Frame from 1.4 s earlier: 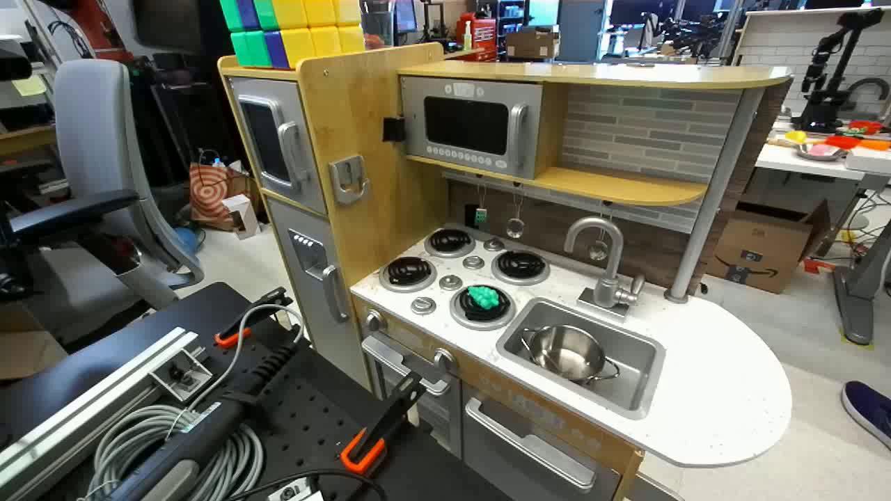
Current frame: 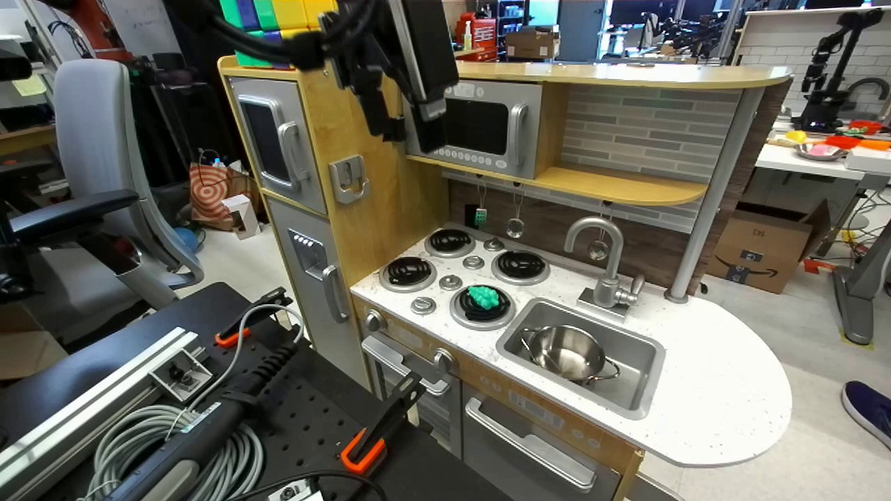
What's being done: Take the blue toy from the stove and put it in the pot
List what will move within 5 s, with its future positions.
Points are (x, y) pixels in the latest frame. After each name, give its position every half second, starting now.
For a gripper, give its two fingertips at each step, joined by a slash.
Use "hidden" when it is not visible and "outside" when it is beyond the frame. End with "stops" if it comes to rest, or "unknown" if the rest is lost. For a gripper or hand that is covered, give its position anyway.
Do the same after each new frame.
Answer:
gripper: (436, 148)/(386, 135) (481, 196)/(447, 182) (493, 194)/(453, 182) (525, 234)/(470, 230) (533, 226)/(478, 234) (518, 218)/(470, 235) (516, 218)/(470, 237) (493, 251)/(454, 266) (496, 271)/(459, 283) (487, 285)/(453, 297) (483, 293)/(461, 301)

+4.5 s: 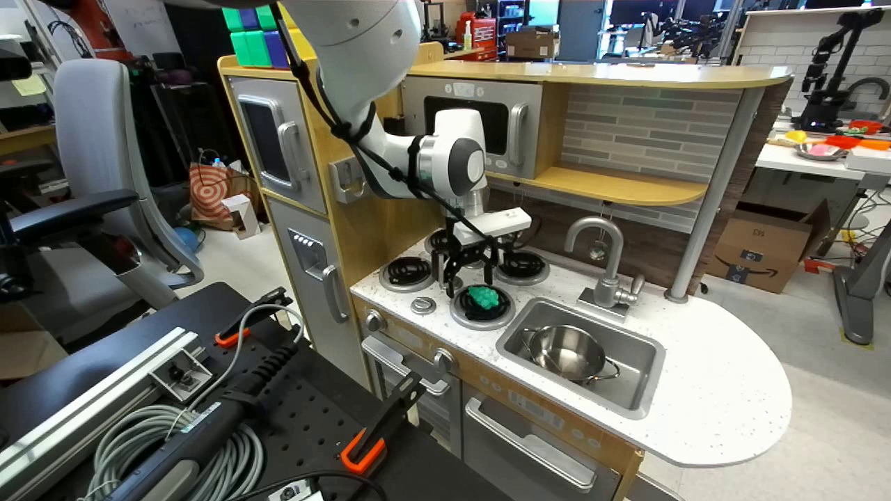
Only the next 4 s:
teal toy: (483, 296) (484, 296) (496, 294) (537, 304) (575, 316) (577, 338) (557, 361) stops
gripper: (488, 283)/(453, 296) (483, 293)/(461, 302) (492, 284)/(482, 289) (526, 287)/(515, 291) (579, 304)/(566, 307) (585, 324)/(572, 326) (595, 320)/(557, 327) (561, 330)/(515, 340) (548, 302)/(507, 320)

